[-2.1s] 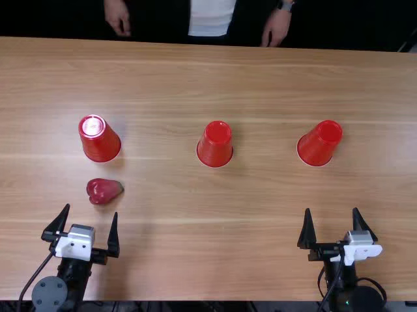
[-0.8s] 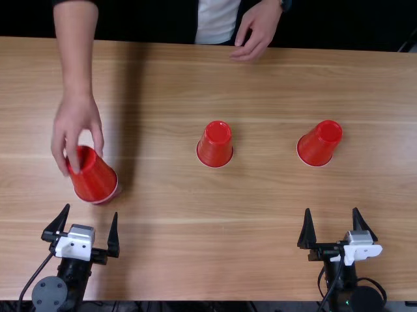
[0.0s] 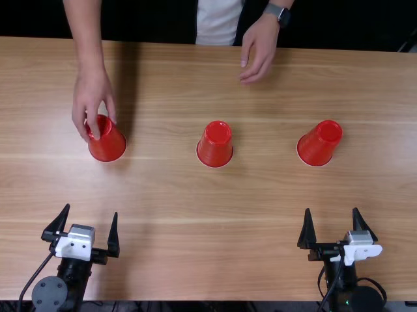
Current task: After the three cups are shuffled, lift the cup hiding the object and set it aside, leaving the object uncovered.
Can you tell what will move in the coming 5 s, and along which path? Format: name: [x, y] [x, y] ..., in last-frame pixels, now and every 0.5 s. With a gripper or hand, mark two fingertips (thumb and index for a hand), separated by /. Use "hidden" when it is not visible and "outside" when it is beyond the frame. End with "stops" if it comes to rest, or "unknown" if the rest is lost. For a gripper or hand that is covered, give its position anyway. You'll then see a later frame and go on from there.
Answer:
red plastic cup: [106, 138] [105, 148] [190, 165] [207, 146] [207, 146] [234, 145] [280, 144] [304, 142] stops
red plastic cup: [215, 144] [214, 142] [136, 127] [111, 139] stops
red plastic cup: [319, 144] [319, 144] [319, 144] [319, 144] [319, 144] [286, 145] [231, 147] [202, 147] stops
hand on the left: [115, 123]/[98, 138] [109, 110]/[103, 132] [182, 132]/[194, 149] [195, 112]/[206, 125] [196, 109]/[205, 125] [231, 113]/[241, 130] [278, 114]/[290, 128] [277, 85]/[289, 97] [202, 35]/[208, 43] [113, 29]/[106, 30] [108, 34]/[103, 37]
hand on the right: [244, 65]/[240, 78] [222, 105]/[218, 127] [142, 92]/[132, 114] [126, 92]/[114, 112] [245, 96]/[251, 114] [275, 108]/[289, 130] [222, 108]/[231, 132] [215, 86]/[218, 106] [253, 44]/[254, 55] [261, 32]/[266, 33] [248, 32]/[250, 35]

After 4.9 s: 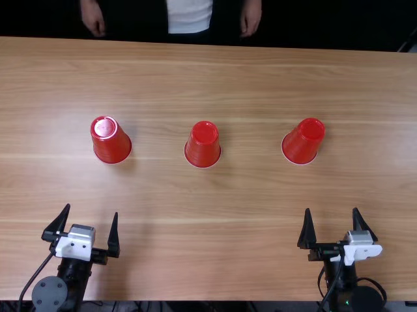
hand on the left: [104, 33]/[98, 36] [119, 36]/[113, 39] [127, 37]/[121, 39] [131, 37]/[125, 40] [132, 38]/[126, 40] stops
hand on the right: [244, 33]/[246, 36] [257, 32]/[260, 35] [264, 34]/[268, 37] [268, 35]/[272, 38] [270, 36]/[275, 39] stops
robot's left gripper: [72, 204]/[117, 213] [51, 195]/[103, 202] [24, 175]/[84, 179] [26, 171]/[85, 176] [29, 182]/[86, 183] [33, 183]/[89, 183] stops
robot's right gripper: [308, 208]/[354, 207] [331, 207]/[387, 206] [345, 181]/[404, 180] [338, 174]/[392, 172] [334, 177]/[387, 175] [327, 155]/[375, 154] [319, 132]/[364, 130] [304, 127]/[346, 125] [297, 126]/[337, 124] [291, 119]/[328, 118] [288, 124]/[324, 123]

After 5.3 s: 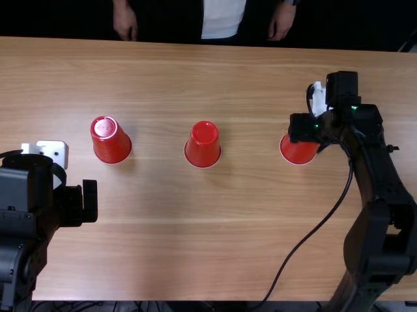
red plastic cup: [302, 141] [302, 142] [309, 130] [333, 122] [367, 128] [375, 163] [367, 184] [360, 191] stops
robot's left gripper: [32, 184]/[88, 183] [32, 184]/[88, 183] [32, 184]/[88, 183] [31, 185]/[88, 184] [34, 185]/[90, 185] [35, 186]/[91, 186] [35, 186]/[91, 186] [35, 186]/[91, 186] [34, 186]/[90, 186] [33, 199]/[89, 199] [32, 207]/[87, 205]
robot's right gripper: [289, 128]/[319, 128] [293, 129]/[313, 129] [299, 117]/[321, 118] [319, 107]/[343, 108] [364, 113]/[388, 119] [375, 147]/[397, 156] [362, 167]/[383, 176] [356, 171]/[382, 182] [360, 161]/[395, 175] [323, 135]/[369, 137] [305, 179]/[351, 180]

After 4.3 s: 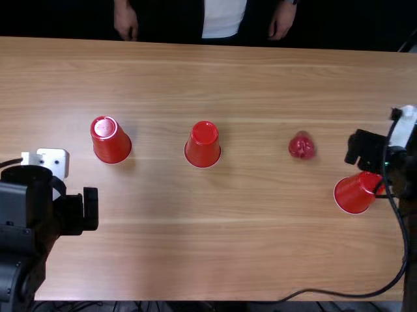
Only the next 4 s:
hand on the left: [135, 39]/[128, 40] [135, 39]/[128, 40] [136, 39]/[128, 40] [136, 39]/[128, 40] [136, 39]/[128, 40] [136, 39]/[128, 41] [134, 39]/[127, 40] [130, 38]/[123, 40] [124, 38]/[117, 40]
hand on the right: [271, 36]/[276, 39] [271, 36]/[275, 39] [270, 36]/[275, 38] [271, 37]/[275, 39] [271, 37]/[275, 40] [271, 38]/[276, 41] [271, 38]/[275, 41] [267, 38]/[271, 40] [260, 36]/[265, 39]
robot's left gripper: [33, 189]/[90, 189] [32, 207]/[88, 206] [30, 213]/[85, 211] [34, 227]/[86, 224] [38, 230]/[86, 223] [50, 209]/[96, 206] [58, 209]/[102, 207] stops
robot's right gripper: [351, 135]/[393, 145] [305, 158]/[351, 157] [309, 193]/[355, 192] [310, 222]/[356, 219] [314, 227]/[359, 228] [320, 212]/[368, 211] [308, 207]/[352, 206] stops

